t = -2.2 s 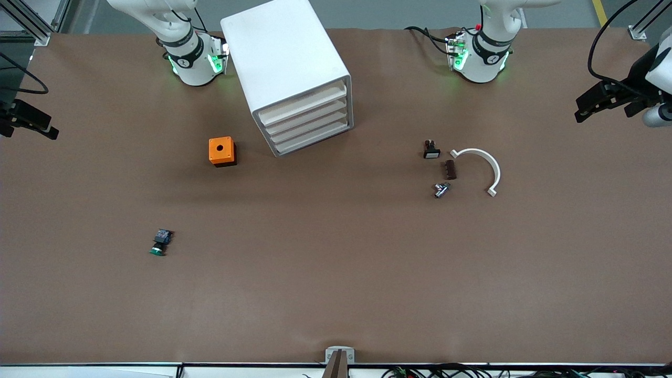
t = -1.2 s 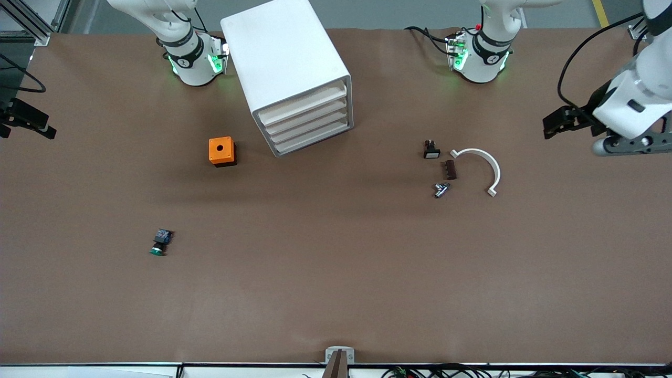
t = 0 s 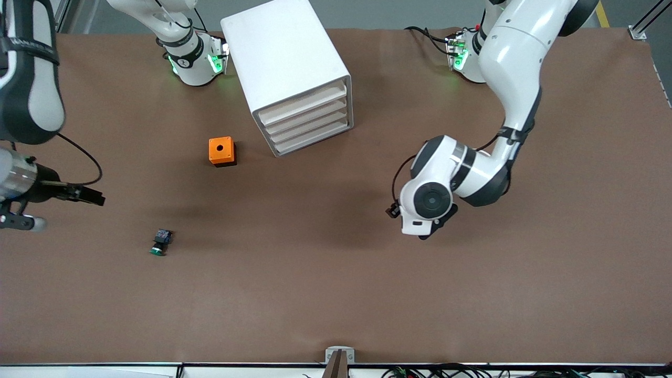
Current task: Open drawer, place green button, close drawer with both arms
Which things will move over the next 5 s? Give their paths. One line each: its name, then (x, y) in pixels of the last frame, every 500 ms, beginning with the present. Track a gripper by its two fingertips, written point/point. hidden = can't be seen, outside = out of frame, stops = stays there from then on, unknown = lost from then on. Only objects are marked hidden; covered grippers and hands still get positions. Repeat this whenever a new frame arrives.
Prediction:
green push button: (162, 243) (162, 243) (162, 243) (162, 243) (162, 243) (162, 242) (165, 240) (205, 225) (261, 199) (296, 176) (307, 165)
white drawer: (297, 105) (297, 105) (297, 105) (297, 105) (297, 105) (297, 105) (297, 106) (302, 115) (311, 132) (314, 140) (314, 140)
robot's left gripper: (394, 204)/(415, 184) (355, 180)/(365, 155) (333, 166)/(334, 141) (323, 156)/(319, 138) (312, 138)/(309, 125) (310, 133)/(307, 123) (305, 125)/(304, 121) (313, 139)/(312, 137) (322, 157)/(322, 155) (327, 175)/(326, 165) (354, 201)/(351, 176)
robot's right gripper: (69, 197)/(103, 202) (111, 223)/(140, 230) (128, 230)/(154, 237) (139, 235)/(164, 242) (150, 234)/(174, 241) (158, 235)/(173, 239) (162, 231)/(173, 234) (210, 212)/(220, 220) (271, 187)/(279, 195) (306, 163)/(314, 173) (314, 157)/(321, 166)

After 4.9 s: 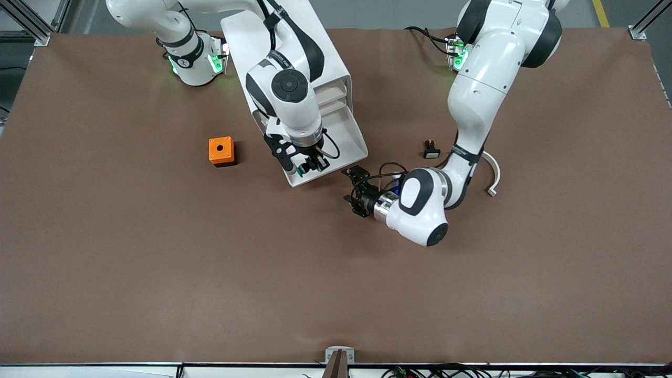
green push button: (307, 166) (311, 161) (316, 159) (319, 160) (322, 162) (322, 162) (322, 162) (322, 162) (322, 162) hidden hidden
white drawer: (314, 140) (314, 140) (314, 140) (314, 140) (314, 140) (314, 140) (314, 140) (314, 140) (314, 140) (305, 122) (297, 105)
robot's left gripper: (345, 195)/(343, 172) (387, 210)/(388, 183) (426, 216)/(429, 187) (455, 216)/(463, 185) (487, 215)/(502, 182) (493, 207)/(523, 187) (416, 217)/(447, 205) (353, 212)/(382, 206) (324, 189)/(350, 181) (308, 166)/(332, 155) (298, 146)/(321, 133)
robot's right gripper: (313, 157)/(320, 167) (319, 152)/(326, 162) (323, 151)/(330, 160) (325, 151)/(332, 162) (323, 140)/(341, 161) (279, 170)/(305, 187) (167, 194)/(200, 203) (81, 174)/(118, 178) (57, 169)/(96, 172) (53, 174)/(93, 174) (44, 174)/(85, 175)

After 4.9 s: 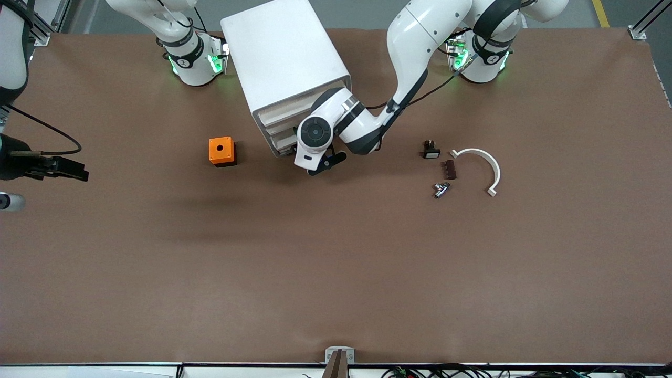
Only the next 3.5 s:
robot's left gripper: (299, 147)/(322, 135) (296, 143)/(319, 130) (346, 205)/(369, 186) (430, 226)/(456, 206) (526, 190)/(563, 174) (570, 118)/(614, 112) (562, 97)/(606, 92) (562, 108)/(606, 104)
robot's right gripper: (45, 175)/(86, 176) (32, 143)/(74, 144) (37, 132)/(78, 132) (38, 128)/(78, 128) (32, 132)/(73, 131) (25, 133)/(68, 132) (15, 133)/(58, 131) (17, 133)/(60, 132)

